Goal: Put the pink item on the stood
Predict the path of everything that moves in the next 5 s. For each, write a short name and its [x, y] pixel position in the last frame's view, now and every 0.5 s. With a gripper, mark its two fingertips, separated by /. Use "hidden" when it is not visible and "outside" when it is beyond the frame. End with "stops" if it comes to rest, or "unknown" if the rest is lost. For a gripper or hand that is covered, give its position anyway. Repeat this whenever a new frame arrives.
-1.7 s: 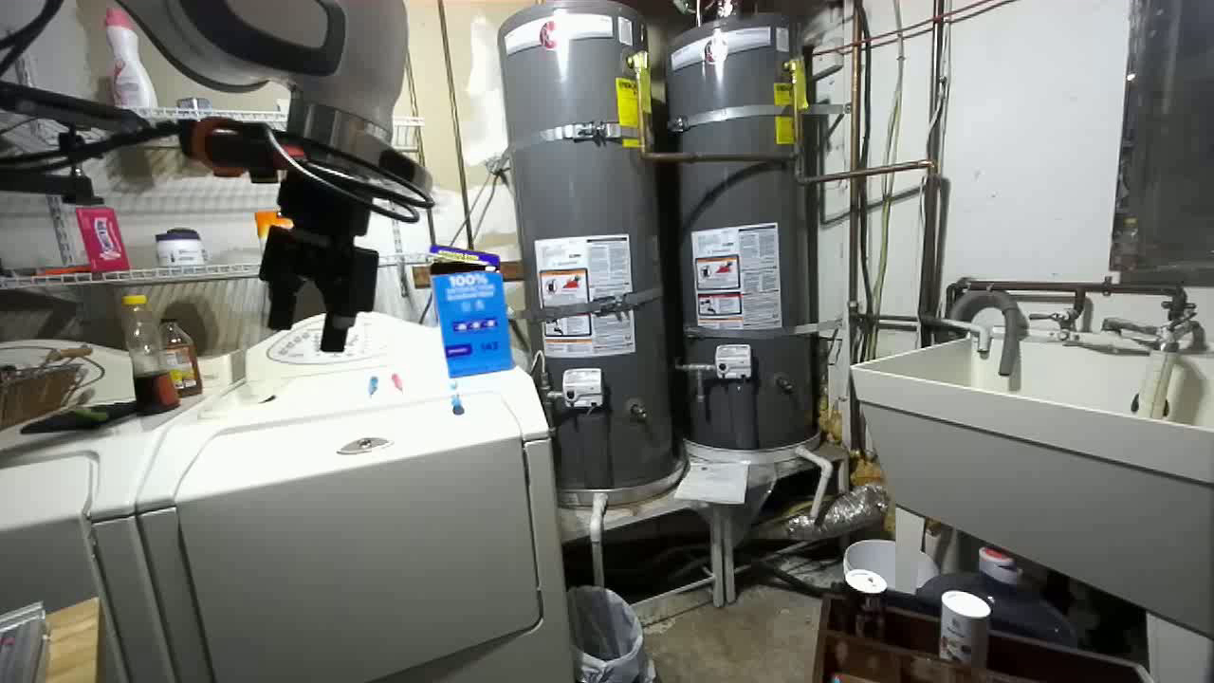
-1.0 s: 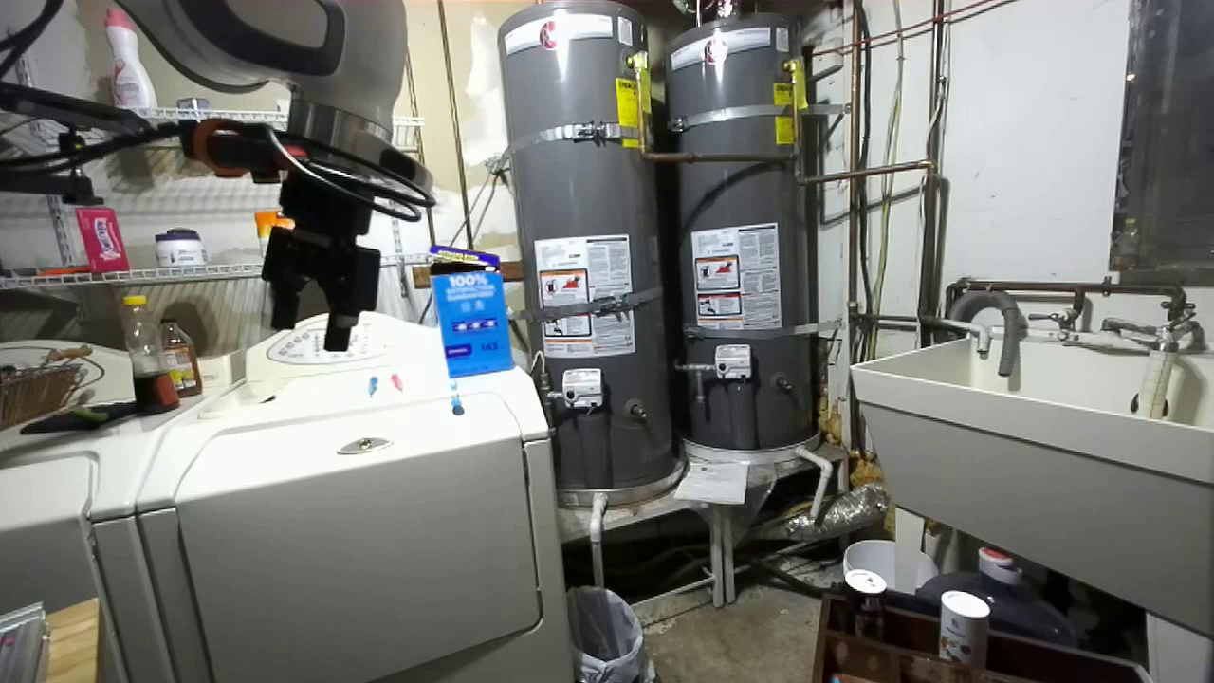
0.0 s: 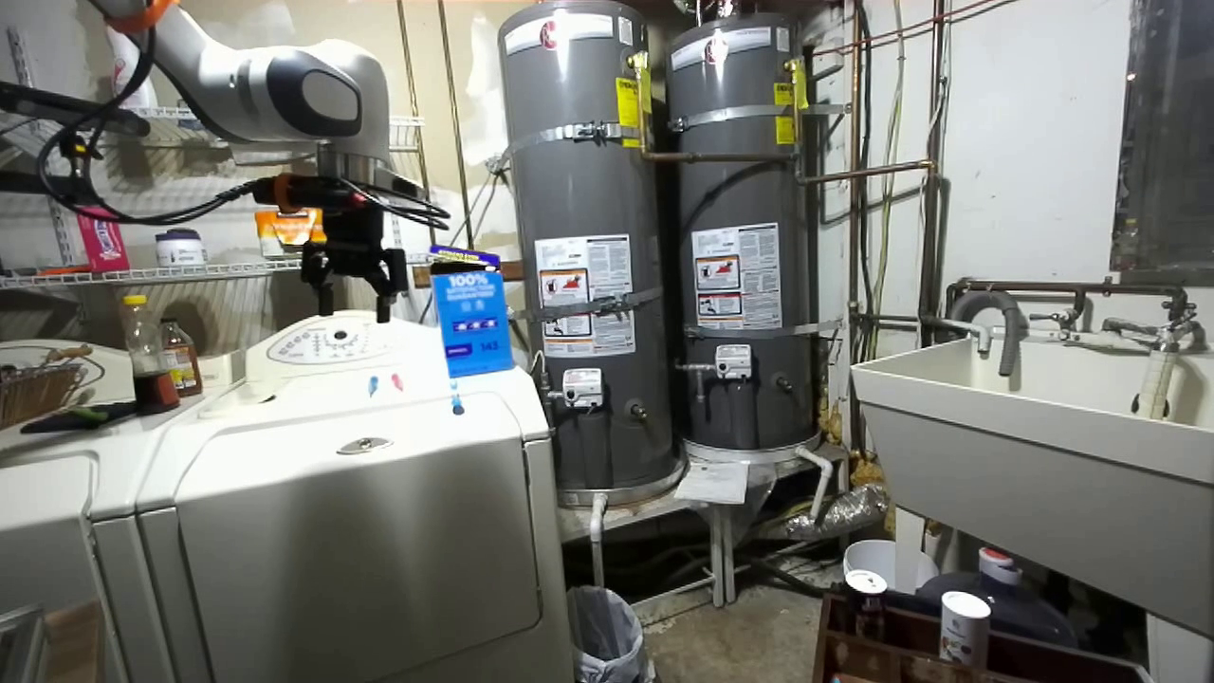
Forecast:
gripper: [383, 322]/[330, 316] [386, 318]/[345, 309] [434, 312]/[404, 304] [400, 323]/[362, 322] [414, 324]/[373, 325] [456, 325]/[412, 334] [450, 322]/[407, 332] [443, 322]/[402, 332] [418, 350]/[376, 354] [426, 369]/[386, 371] [421, 379]/[391, 380]

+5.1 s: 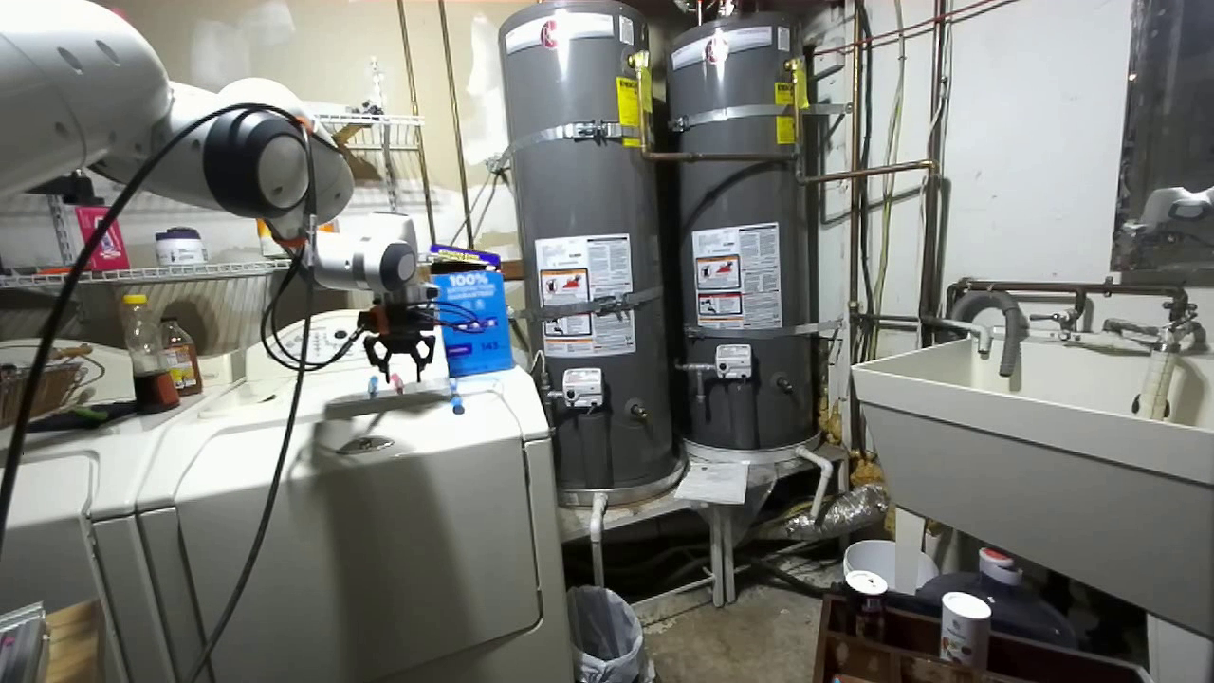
pink plastic brush: [396, 381] [398, 381] [398, 360] [397, 303] [399, 264] [444, 222] [489, 180] [464, 251] [464, 303] [476, 345] [516, 386]
gripper: [418, 380]/[390, 381] [403, 388]/[394, 388] [402, 373]/[400, 373] [398, 316]/[396, 316] [390, 275]/[388, 276] [430, 226]/[428, 227] [481, 193]/[480, 194] [447, 258]/[446, 259] [437, 330]/[436, 331] [428, 357]/[427, 358] [463, 397]/[461, 398]

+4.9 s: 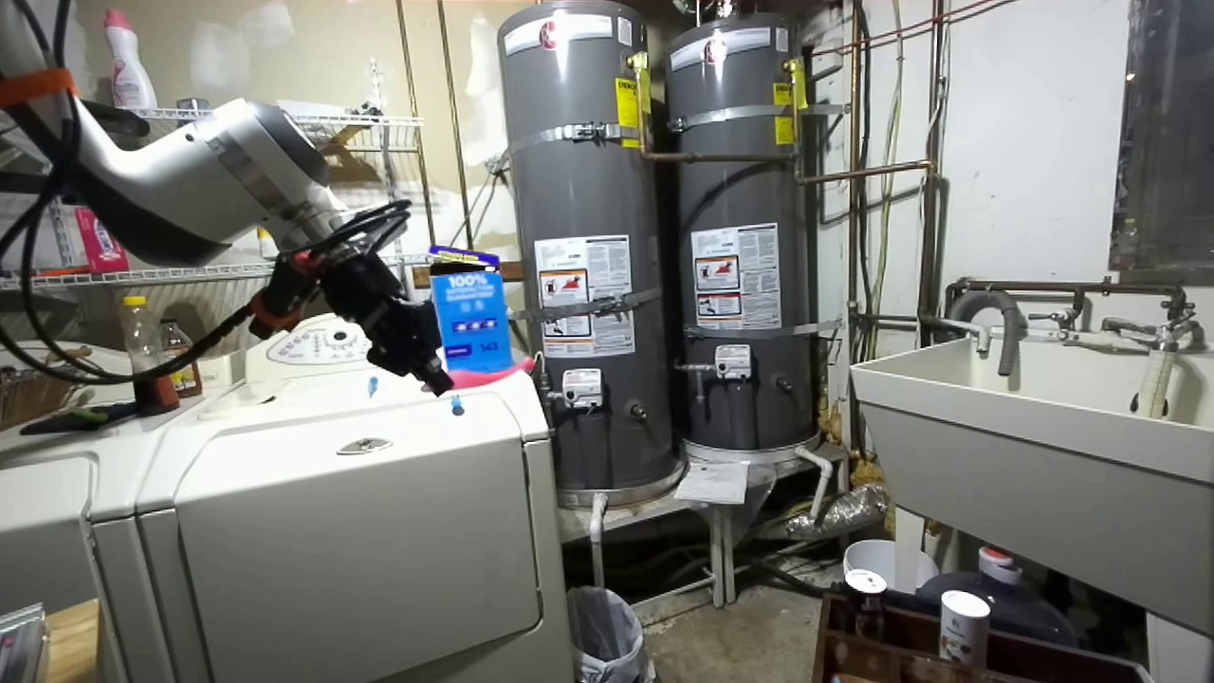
pink plastic brush: [486, 376] [600, 414] [708, 458] [768, 531] [829, 605] [893, 631] [958, 656] [1007, 666] [1049, 674] hidden hidden
gripper: [446, 387]/[445, 388] [545, 420]/[543, 422] [678, 459]/[675, 461] [696, 474]/[693, 475] [790, 625]/[785, 626] [912, 681]/[906, 681] outside outside outside outside outside

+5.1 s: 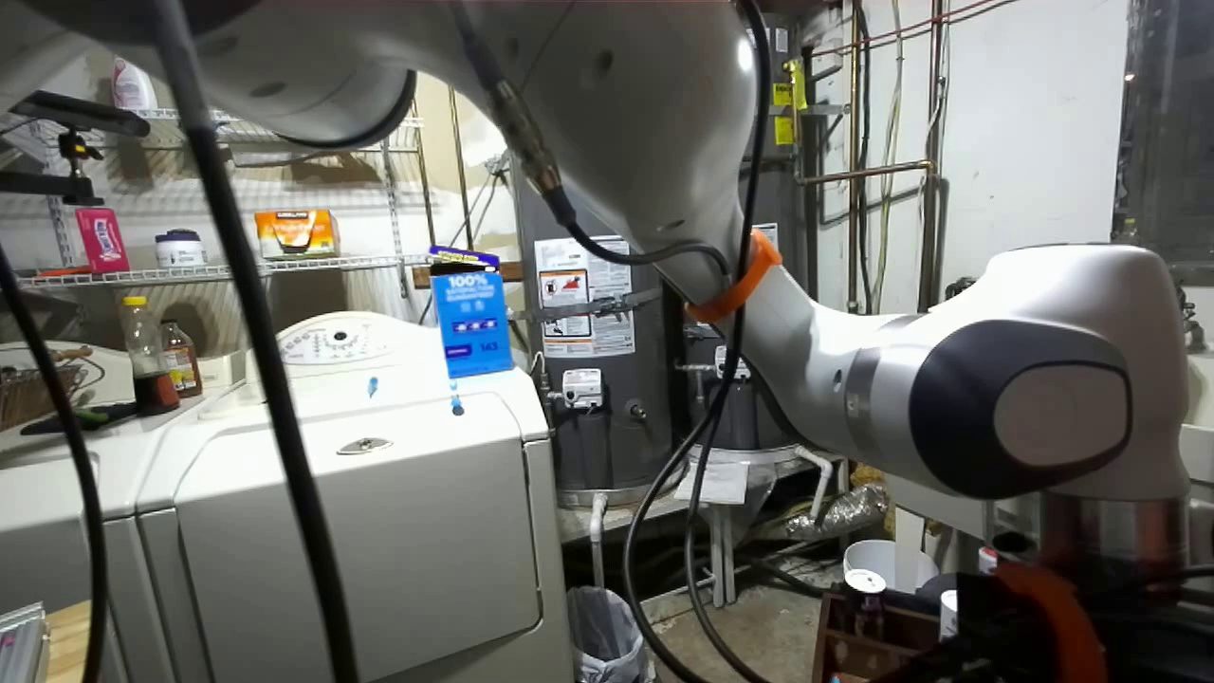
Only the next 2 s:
gripper: outside outside outside outside outside/[1083, 666]

